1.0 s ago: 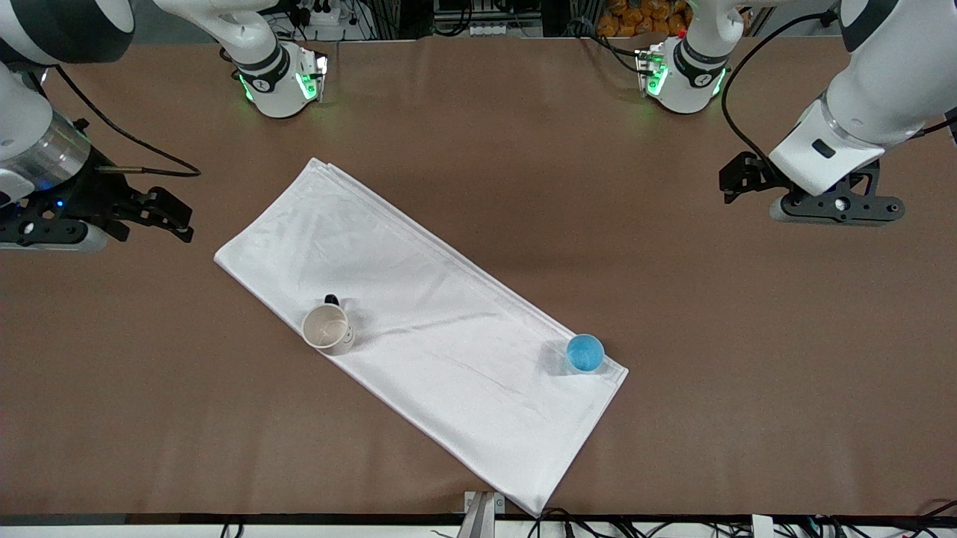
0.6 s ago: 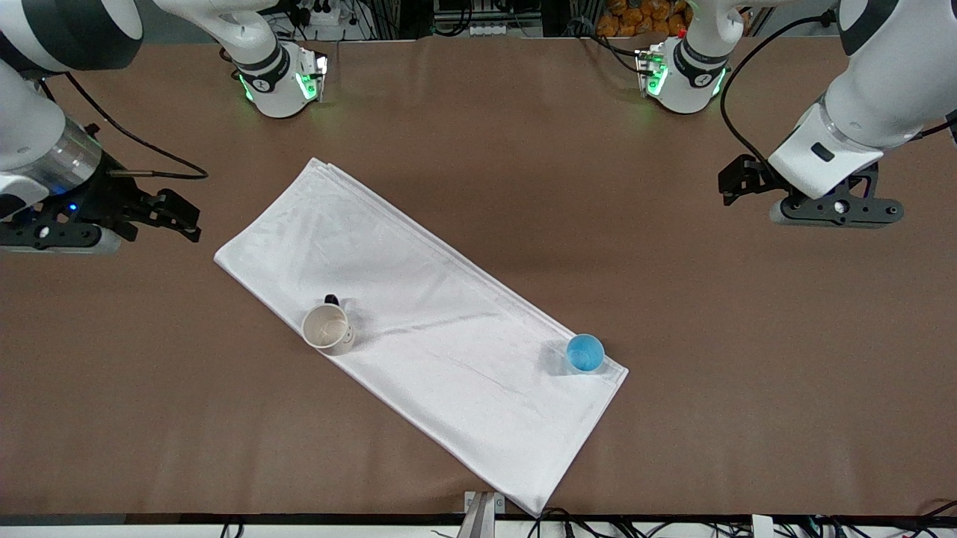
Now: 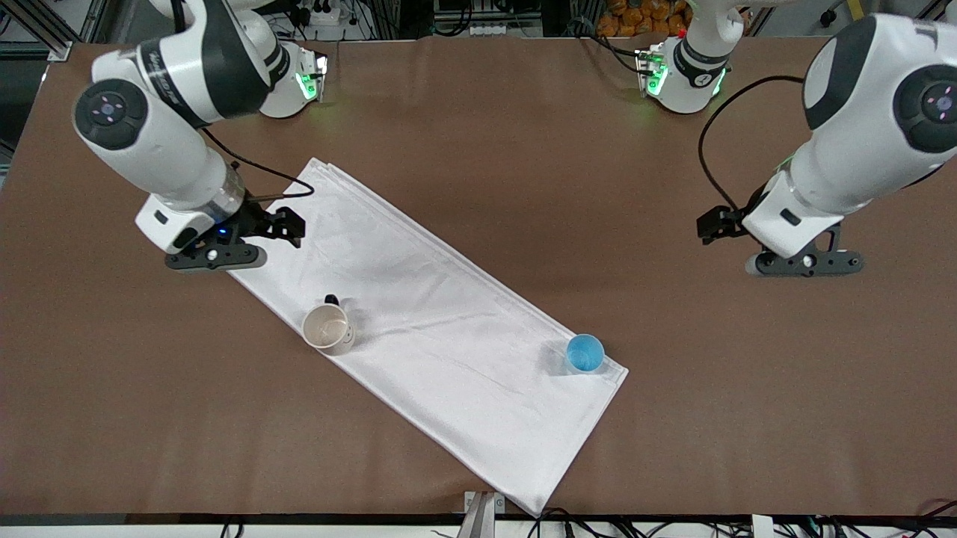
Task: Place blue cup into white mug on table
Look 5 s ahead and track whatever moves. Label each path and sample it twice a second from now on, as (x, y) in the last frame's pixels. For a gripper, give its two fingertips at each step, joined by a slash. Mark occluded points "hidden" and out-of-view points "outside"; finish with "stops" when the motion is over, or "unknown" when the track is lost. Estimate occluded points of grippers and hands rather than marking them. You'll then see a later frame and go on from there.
white mug: (329, 327) (329, 327) (329, 327) (329, 327) (330, 329) (357, 322) (425, 296) (499, 267) (529, 265) stops
blue cup: (585, 354) (585, 354) (585, 354) (585, 354) (585, 354) (589, 352) (599, 345) (616, 307) (607, 264) (580, 252) (562, 242)
robot's left gripper: (706, 240)/(762, 239) (627, 306)/(673, 298) (606, 348)/(647, 338) (591, 359)/(630, 349) (579, 361)/(611, 352) (590, 359)/(597, 357) (610, 344)/(612, 344) (631, 308)/(633, 307) (626, 266)/(628, 265) (596, 252)/(598, 252) (579, 243)/(581, 243)
robot's right gripper: (245, 248)/(296, 243) (297, 268)/(341, 265) (312, 285)/(352, 282) (319, 296)/(352, 294) (329, 302)/(336, 302) (340, 300)/(348, 300) (427, 264)/(435, 265) (503, 236)/(511, 237) (531, 233)/(539, 234) (528, 234)/(554, 237) (484, 215)/(529, 219)

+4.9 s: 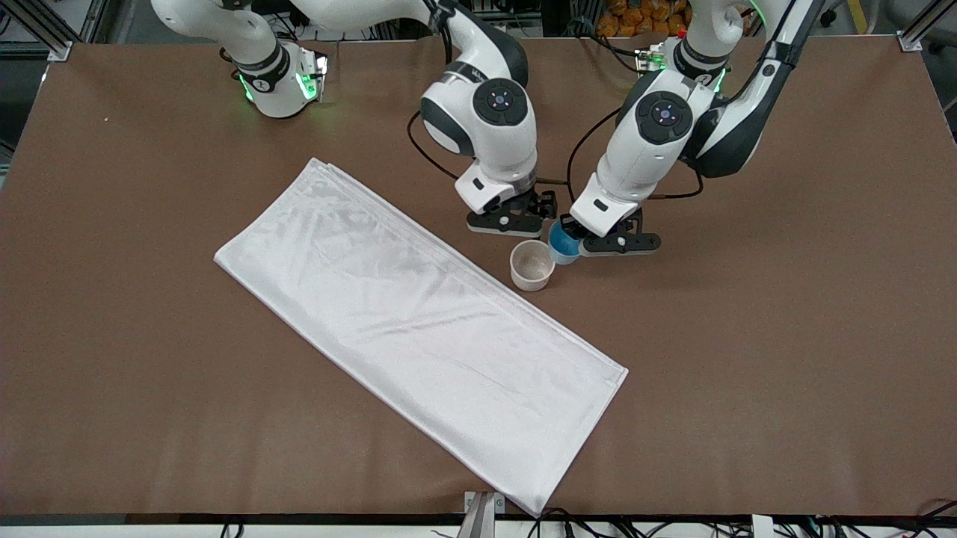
blue cup: (565, 242) (544, 244) (532, 245) (531, 260) stops
robot's left gripper: (581, 243)/(583, 243) (559, 246)/(561, 246) (546, 245)/(548, 244) (546, 256)/(548, 256) (542, 261)/(559, 260) (584, 288)/(627, 285) (723, 307)/(771, 303) (736, 281)/(787, 278) (750, 243)/(803, 242) (787, 214)/(847, 213) (799, 211)/(861, 209)
robot's right gripper: (495, 218)/(539, 222) (409, 216)/(461, 220) (281, 229)/(339, 232) (198, 243)/(257, 246) (167, 257)/(226, 260) (145, 269)/(204, 271) (111, 262)/(173, 262) (83, 241)/(147, 241) (80, 232)/(144, 232) stops

